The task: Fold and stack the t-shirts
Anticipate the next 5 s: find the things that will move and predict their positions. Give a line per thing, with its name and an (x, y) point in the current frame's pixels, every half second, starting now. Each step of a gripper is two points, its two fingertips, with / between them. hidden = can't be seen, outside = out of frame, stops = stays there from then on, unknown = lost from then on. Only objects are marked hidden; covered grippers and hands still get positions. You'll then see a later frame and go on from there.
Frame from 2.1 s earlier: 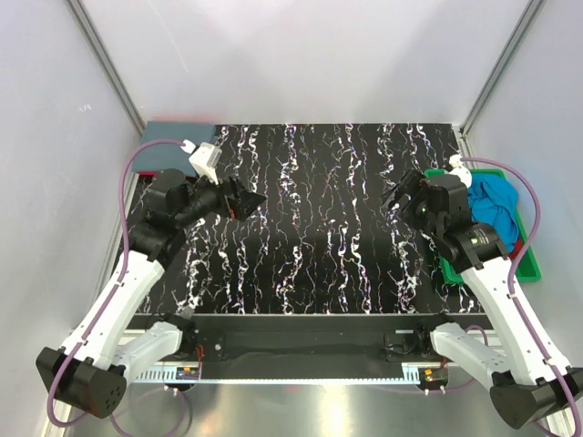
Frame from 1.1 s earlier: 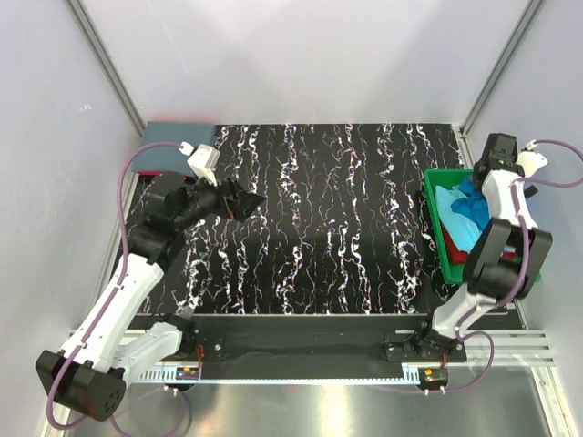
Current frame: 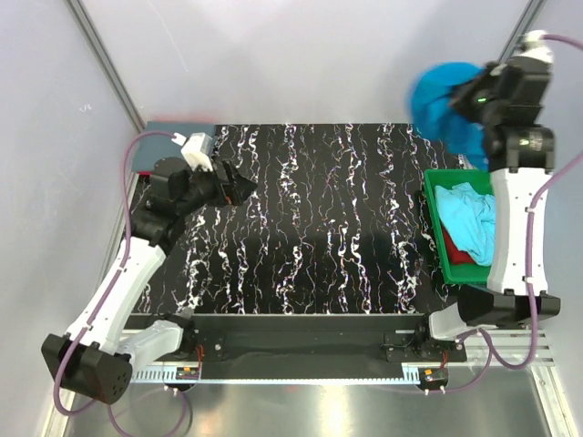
bright blue t-shirt: (453, 111) (330, 225) (328, 227) (328, 227) (328, 227) (328, 227) (328, 227) (343, 218) (365, 212) (371, 212) (374, 211)
robot's left gripper: (230, 184)/(256, 185) (223, 206)/(249, 207) (256, 240)/(276, 238) (220, 221)/(239, 212) (217, 221)/(237, 212) (218, 222)/(238, 214) (217, 224)/(238, 216) (230, 228)/(251, 224) (283, 230)/(300, 229) (319, 233)/(338, 233) (345, 231)/(345, 231)
robot's right gripper: (452, 92)/(452, 92) (334, 200)/(347, 206) (338, 214)/(353, 220) (306, 262)/(320, 269) (299, 264)/(311, 273) (297, 271)/(308, 279) (305, 269)/(305, 269) (347, 178)/(347, 178) (399, 171)/(399, 171) (402, 172)/(402, 172) (403, 174)/(403, 174)

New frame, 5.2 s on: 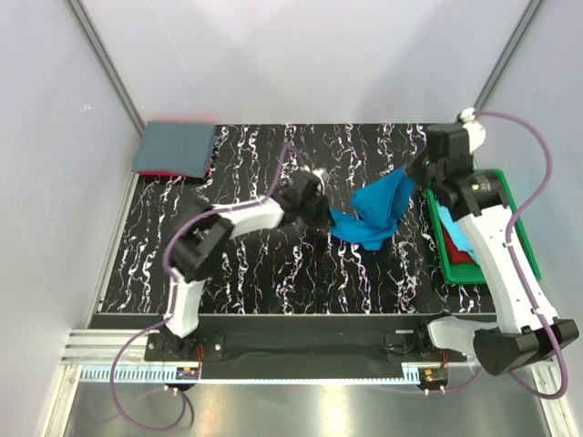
bright blue t-shirt: (375, 211) (351, 188) (326, 236) (356, 239) (364, 239) (364, 239) (365, 239) (355, 238) (335, 234) (323, 245) (312, 173)
robot's left gripper: (334, 223)/(334, 223) (240, 158)/(240, 158) (233, 231)/(233, 231) (248, 209)/(259, 208) (299, 249)/(310, 254) (320, 257)/(333, 267) (320, 253)/(320, 253) (306, 223)/(306, 223) (274, 208)/(274, 208) (258, 242)/(258, 242) (235, 171)/(235, 171)
robot's right gripper: (409, 165)/(409, 165) (465, 116)/(465, 116) (426, 173)/(426, 173) (415, 193)/(415, 193) (414, 188)/(414, 188) (413, 190)/(413, 190) (413, 190)/(413, 190) (433, 179)/(433, 179) (427, 194)/(427, 194) (420, 185)/(420, 185) (424, 81)/(424, 81)

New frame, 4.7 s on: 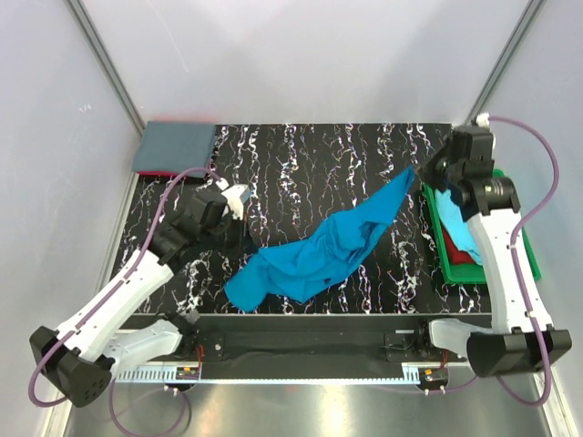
bright blue t-shirt: (318, 251) (310, 134) (340, 201) (371, 200) (389, 191) (400, 194) (382, 194) (336, 189) (303, 202) (316, 209) (321, 211)
robot's left gripper: (256, 249)/(256, 249) (242, 191)/(245, 191) (247, 225)/(266, 224) (295, 203)/(310, 207) (326, 186)/(343, 196) (360, 220)/(381, 235) (389, 227)/(403, 235) (304, 187)/(304, 187) (281, 185)/(296, 186) (284, 226)/(297, 237) (279, 261)/(287, 270)
robot's right gripper: (414, 167)/(414, 167) (426, 90)/(426, 90) (395, 156)/(395, 156) (423, 85)/(423, 85) (446, 57)/(446, 57) (444, 67)/(444, 67) (446, 80)/(446, 80) (473, 100)/(473, 100) (421, 156)/(421, 156) (414, 164)/(414, 164) (416, 162)/(416, 162)

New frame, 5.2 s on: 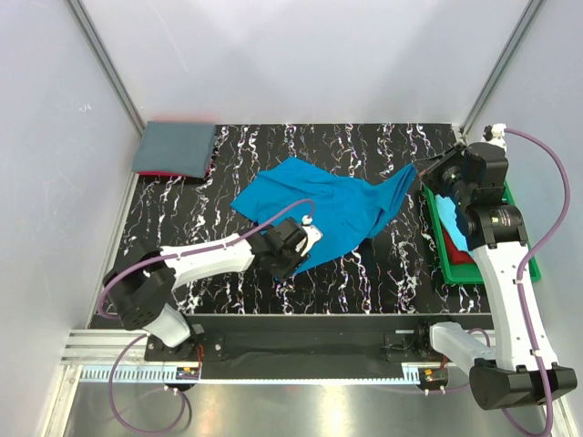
bright blue t-shirt: (321, 211) (321, 211) (323, 209) (323, 197) (313, 197) (330, 205) (343, 195) (348, 229) (330, 253) (311, 240) (302, 207)
robot's left gripper: (281, 266)/(288, 275) (278, 274)/(285, 282) (282, 274)/(282, 274) (257, 168)/(257, 168) (122, 128)/(122, 128) (191, 116)/(191, 116) (156, 123)/(156, 123) (129, 151)/(129, 151) (221, 166)/(221, 166) (215, 173)/(215, 173) (202, 146)/(202, 146)
robot's right gripper: (416, 162)/(416, 162) (414, 163)/(414, 163) (414, 163)/(414, 163) (444, 125)/(444, 125) (554, 129)/(554, 129) (487, 72)/(487, 72) (529, 103)/(529, 103) outside (433, 127)/(433, 127) (379, 126)/(379, 126) (368, 98)/(368, 98)

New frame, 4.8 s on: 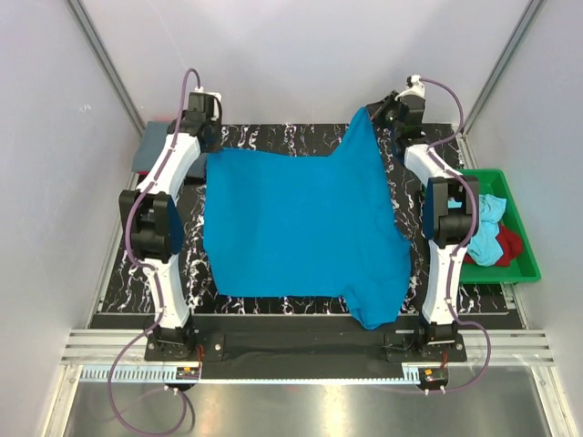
bright blue t-shirt: (307, 224) (293, 181) (300, 140) (299, 203) (293, 236) (283, 224) (283, 205) (287, 158) (287, 237) (281, 269) (269, 230)
robot's left gripper: (212, 149)/(212, 149) (184, 120)/(184, 120) (117, 115)/(117, 115) (109, 117)/(109, 117) (193, 146)/(193, 146) (195, 166)/(195, 166) (179, 145)/(179, 145) (100, 103)/(100, 103) (66, 131)/(66, 131) (180, 162)/(180, 162) (180, 160)/(180, 160)
robot's right gripper: (368, 106)/(368, 106) (386, 74)/(386, 74) (471, 60)/(471, 60) (499, 65)/(499, 65) (385, 105)/(385, 105) (358, 128)/(358, 128) (367, 110)/(367, 110) (448, 88)/(448, 88) (528, 166)/(528, 166) (383, 156)/(383, 156) (364, 140)/(364, 140)

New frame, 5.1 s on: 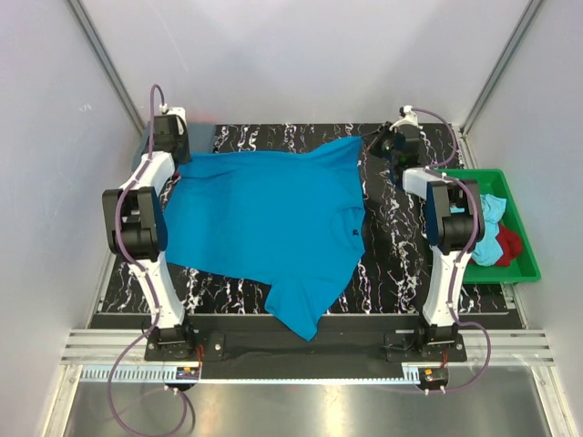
bright blue t-shirt: (268, 224) (267, 226) (267, 230) (266, 234) (265, 239) (265, 240) (265, 240) (265, 240) (289, 241) (298, 241) (299, 241)
robot's left gripper: (181, 158)/(181, 158) (175, 153)/(175, 153) (170, 166)/(170, 166) (162, 163)/(162, 163) (162, 182)/(162, 182) (154, 188)/(166, 189) (157, 168)/(177, 166) (164, 158)/(186, 151) (154, 166)/(176, 157) (170, 174)/(192, 167) (187, 181)/(206, 176)
robot's right gripper: (363, 137)/(363, 137) (357, 151)/(357, 151) (351, 185)/(351, 185) (352, 207)/(352, 207) (345, 226)/(345, 226) (345, 230)/(347, 230) (338, 217)/(344, 221) (348, 244)/(353, 247) (379, 235)/(383, 238) (392, 211)/(399, 215) (373, 193)/(383, 196)

